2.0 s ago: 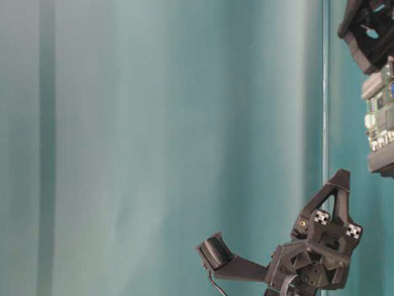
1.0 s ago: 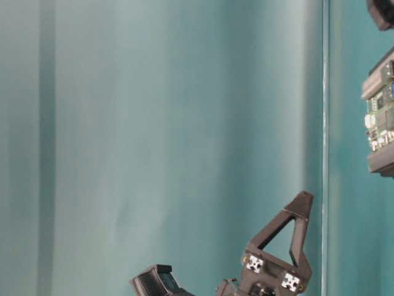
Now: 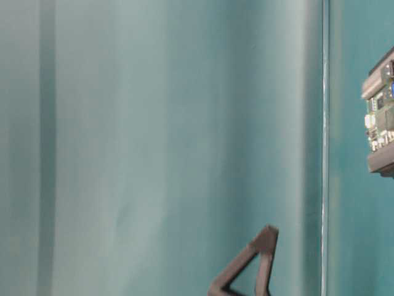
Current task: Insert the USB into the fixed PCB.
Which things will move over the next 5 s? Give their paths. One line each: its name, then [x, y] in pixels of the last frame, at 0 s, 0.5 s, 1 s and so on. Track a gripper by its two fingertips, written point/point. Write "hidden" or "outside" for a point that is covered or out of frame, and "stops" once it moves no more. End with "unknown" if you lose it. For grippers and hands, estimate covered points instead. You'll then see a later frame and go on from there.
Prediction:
left gripper: [274, 228]/[270, 226] [257, 286]/[252, 283] outside outside outside outside outside outside outside outside outside

